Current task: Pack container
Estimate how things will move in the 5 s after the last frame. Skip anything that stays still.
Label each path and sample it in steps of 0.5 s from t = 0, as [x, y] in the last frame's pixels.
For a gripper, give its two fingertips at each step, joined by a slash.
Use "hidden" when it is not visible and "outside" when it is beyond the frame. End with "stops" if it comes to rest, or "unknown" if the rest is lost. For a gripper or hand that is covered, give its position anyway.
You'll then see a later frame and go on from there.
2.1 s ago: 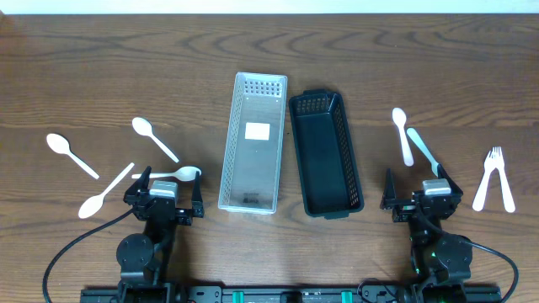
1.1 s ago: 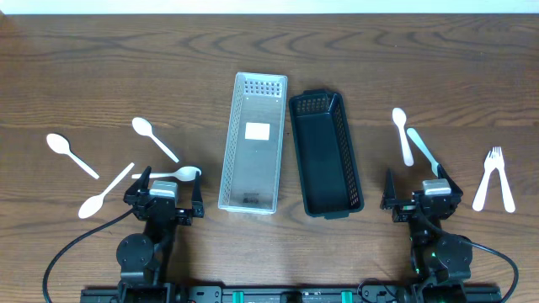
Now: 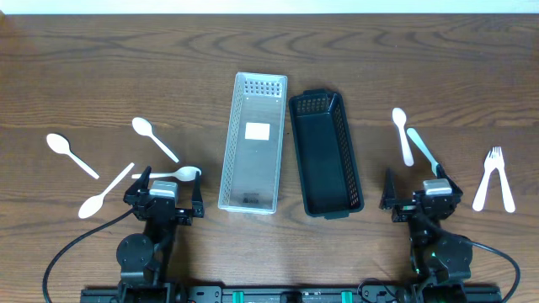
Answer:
dark green plastic basket: [326, 154] [326, 154] [326, 154] [326, 154] [322, 155] [316, 156] [311, 156] stops
robot's left gripper: [151, 168]/[197, 175] [158, 174]/[202, 180] [152, 187]/[198, 186] [169, 184]/[196, 182] [180, 183]/[185, 183] [180, 184]/[185, 183] [169, 184]/[197, 183] [162, 184]/[204, 182] [153, 177]/[198, 177] stops
robot's right gripper: [388, 170]/[436, 166] [378, 173]/[420, 169] [379, 149]/[423, 152] [382, 161]/[384, 161] [351, 176]/[351, 176] [343, 167]/[343, 167] [346, 161]/[350, 160] [363, 116]/[406, 111] [419, 91]/[464, 89] [395, 115]/[433, 112] [384, 124]/[420, 121]

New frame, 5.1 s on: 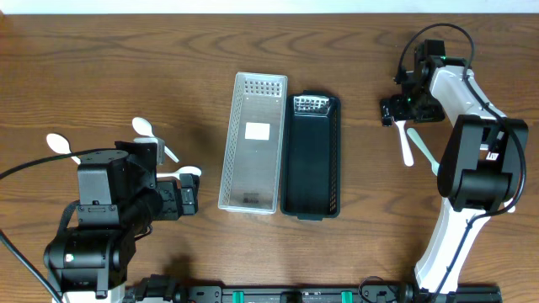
white plastic spoon: [403, 136] [403, 136] [403, 136] [402, 136] [401, 136] [401, 137] [402, 131] [377, 131] [321, 152] [308, 171] [308, 169]
robot's right gripper: [384, 123]/[420, 120] [389, 121]/[415, 120] [391, 117]/[412, 116] [387, 115]/[402, 113] [390, 117]/[401, 116] [390, 117]/[401, 116] [392, 116]/[403, 116] [361, 87]/[374, 87] [310, 127]/[322, 128] [296, 143]/[316, 142] [389, 81]/[435, 81]

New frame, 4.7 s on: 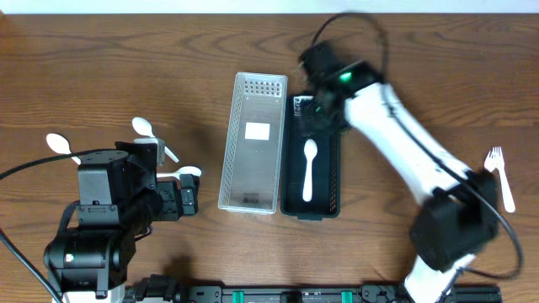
pale mint plastic fork: hidden [429, 155] [429, 155] [429, 155] [429, 155] [428, 155] [427, 156] [413, 136] [369, 84] [344, 116] [318, 148]
robot's right gripper: [305, 126]/[328, 124] [441, 105]/[488, 113] [449, 144]/[492, 143] [428, 159]/[462, 150] [419, 165]/[448, 154] [422, 163]/[436, 158] [427, 159]/[428, 159] [418, 143]/[419, 143] [355, 89]/[357, 89] [311, 153]/[313, 153] [304, 160]/[323, 160]

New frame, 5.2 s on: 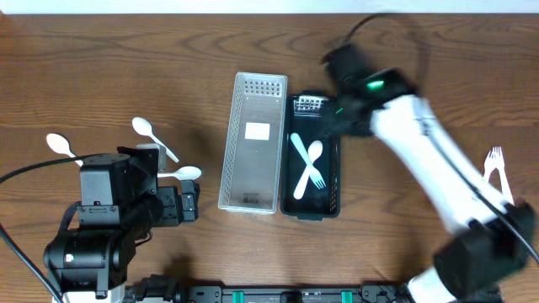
robot's right gripper: [326, 123]/[347, 126] [475, 110]/[499, 129] [465, 149]/[491, 167] [471, 153]/[499, 169] [471, 160]/[498, 177] [473, 164]/[498, 182] [467, 165]/[491, 181] [471, 157]/[495, 173] [476, 158]/[491, 168] [478, 159]/[489, 166] [479, 160]/[485, 164]

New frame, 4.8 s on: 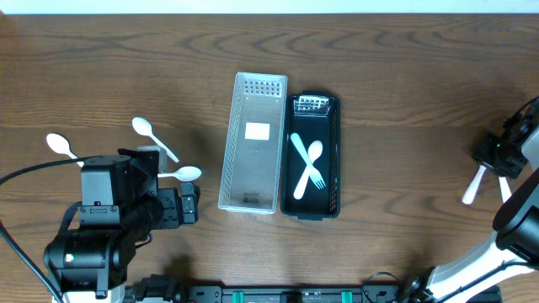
white plastic fork: [479, 174] [477, 172] [452, 148] [427, 125] [384, 137] [336, 159] [308, 173] stops
robot's right gripper: [478, 160]/[486, 165] [479, 160]/[482, 162] [477, 159]/[478, 160] [442, 118]/[443, 118] [328, 107]/[329, 107] [300, 142]/[313, 140] [311, 116]/[333, 111] [497, 75]/outside [519, 123]/outside [499, 159]/[533, 165] [487, 170]/[520, 175]

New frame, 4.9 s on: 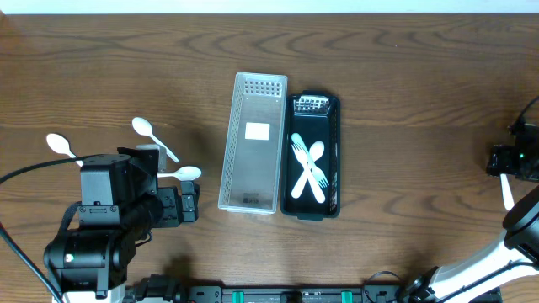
white plastic fork: [504, 178] [503, 178] [500, 178] [496, 177] [482, 150] [409, 76] [328, 143] [314, 158] [312, 165] stops
robot's left gripper: [151, 189]/[198, 188] [151, 189]/[198, 188] [151, 189]/[198, 188] [151, 189]/[198, 188] [151, 188]/[197, 188] [151, 188]/[197, 188] [151, 188]/[198, 188] [152, 190]/[198, 190] [107, 183]/[158, 164] [137, 173]/[151, 129] [161, 188]/[166, 148]
robot's right gripper: [490, 169]/[523, 175] [481, 171]/[512, 175] [489, 170]/[503, 172] [494, 171]/[498, 171] [487, 163]/[491, 164] [411, 67]/[415, 67] [310, 120]/[314, 120] [298, 153]/[322, 149] [312, 97]/[352, 89] [392, 103]/[439, 106] [403, 102]/[450, 107]

